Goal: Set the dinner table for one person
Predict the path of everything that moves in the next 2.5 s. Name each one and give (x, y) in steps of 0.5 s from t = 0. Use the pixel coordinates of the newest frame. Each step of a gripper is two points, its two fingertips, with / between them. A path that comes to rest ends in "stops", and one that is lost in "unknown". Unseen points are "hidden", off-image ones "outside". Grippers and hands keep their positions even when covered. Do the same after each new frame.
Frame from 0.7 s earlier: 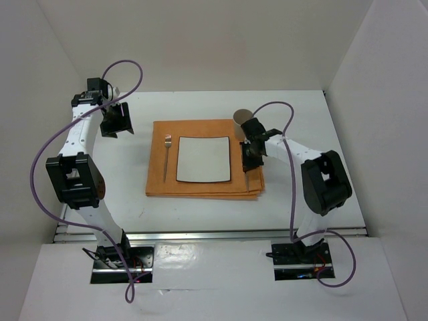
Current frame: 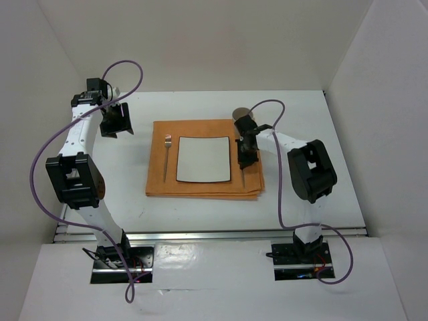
robot's left gripper: (118, 137)/(133, 133) (117, 137)/(133, 133) (118, 137)/(133, 134) (118, 138)/(134, 134) (109, 142)/(125, 138) (80, 184)/(97, 179)
robot's right gripper: (242, 167)/(242, 167) (243, 168)/(243, 168) (243, 168)/(243, 168) (238, 164)/(249, 165) (258, 142)/(280, 148) (297, 153)/(319, 167)

